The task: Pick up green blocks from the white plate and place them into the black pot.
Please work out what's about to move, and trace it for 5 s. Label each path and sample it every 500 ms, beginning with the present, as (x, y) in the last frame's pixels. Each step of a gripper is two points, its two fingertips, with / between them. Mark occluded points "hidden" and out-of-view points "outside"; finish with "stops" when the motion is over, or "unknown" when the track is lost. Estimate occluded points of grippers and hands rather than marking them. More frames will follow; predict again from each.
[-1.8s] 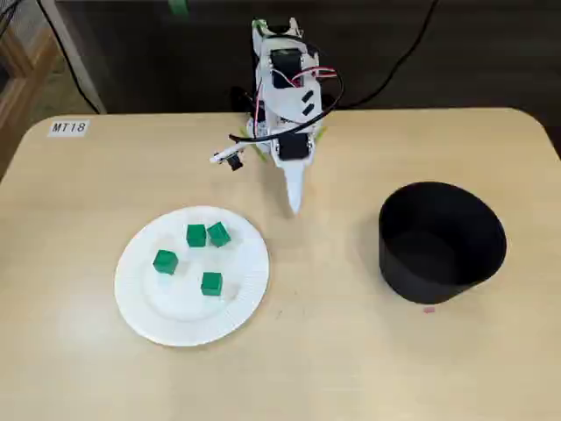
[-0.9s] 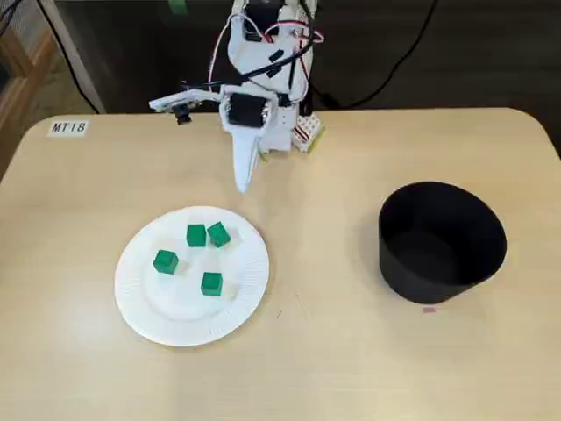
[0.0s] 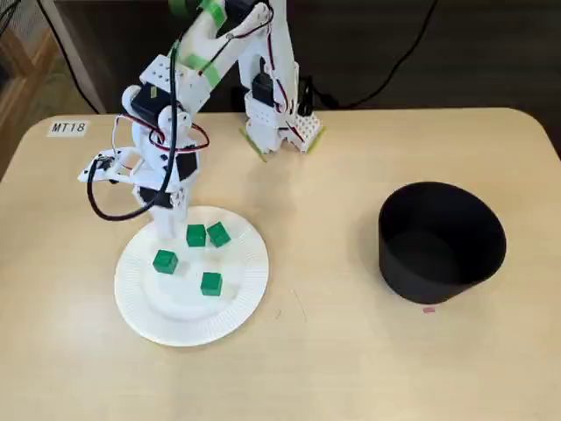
green block: (166, 261) (166, 261) (165, 263) (165, 265) (273, 239) (434, 217) (443, 251) (433, 280) (424, 279) stops
gripper: (179, 221)/(170, 235) (168, 235)/(148, 264) (167, 252)/(146, 283) (166, 264)/(159, 274) (251, 238)/(247, 243) (439, 229)/(449, 230) (430, 239)/(460, 245) (304, 211)/(304, 211) (215, 216)/(215, 216) (219, 242)/(216, 256) (216, 262)/(211, 289)

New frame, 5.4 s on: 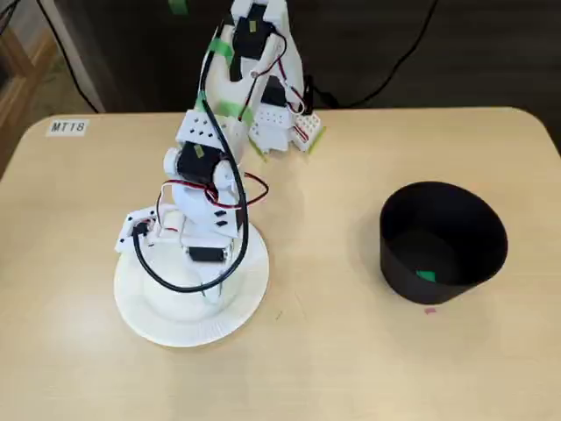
green block: hidden hidden hidden (386, 217) (438, 210) (444, 277) stops
gripper: (218, 267)/(213, 297) (209, 279)/(205, 292) (228, 287)/(226, 298) (403, 219)/(412, 220) (437, 220)/(451, 221) (406, 220)/(419, 224) (284, 212)/(284, 212) (219, 193)/(219, 193) (204, 195)/(203, 200) (195, 199)/(188, 228) (198, 213)/(190, 248)

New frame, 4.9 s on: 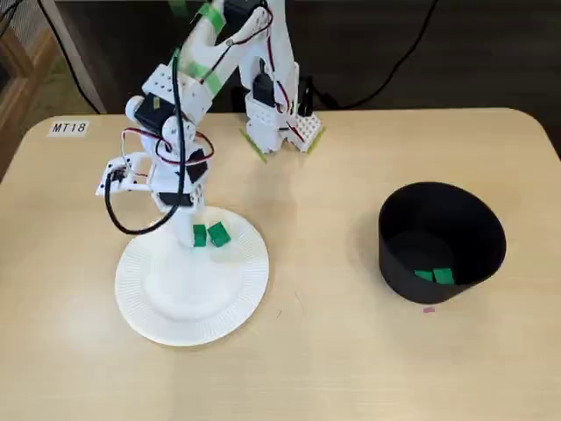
green block: (196, 235) (196, 235) (188, 242) (258, 234) (446, 206) (433, 251) (399, 253) stops
gripper: (198, 209)/(190, 244) (198, 222)/(189, 254) (192, 241)/(189, 252) (204, 240)/(197, 247) (437, 223)/(447, 224) (420, 236)/(443, 241) (354, 222)/(354, 222) (242, 195)/(242, 195) (232, 185)/(207, 196) (226, 190)/(197, 212) (229, 198)/(201, 225)

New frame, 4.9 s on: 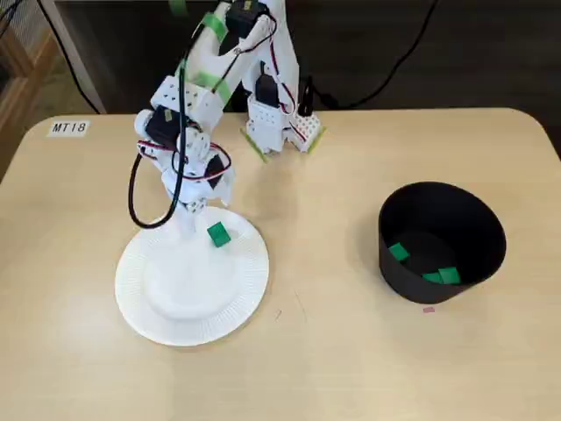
green block: (432, 282) (432, 282) (432, 282) (432, 282) (432, 282) (432, 282) (434, 281) (442, 280) (449, 279) stops
green block: (450, 276) (450, 276) (450, 276) (450, 276) (450, 276) (450, 276) (450, 275) (453, 266) (455, 260) stops
green block: (399, 253) (399, 253) (399, 253) (399, 253) (399, 253) (399, 253) (399, 251) (401, 245) (403, 240) stops
green block: (218, 234) (218, 234) (215, 239) (238, 249) (304, 252) (441, 218) (442, 219) (419, 242) (401, 261) stops
gripper: (227, 196)/(198, 223) (230, 212)/(206, 239) (227, 227)/(211, 243) (191, 270)/(180, 279) (384, 233)/(386, 228) (448, 229)/(457, 226) (446, 218)/(480, 207) (427, 203)/(428, 202) (279, 166)/(279, 166) (285, 207)/(285, 207) (283, 214)/(283, 214)

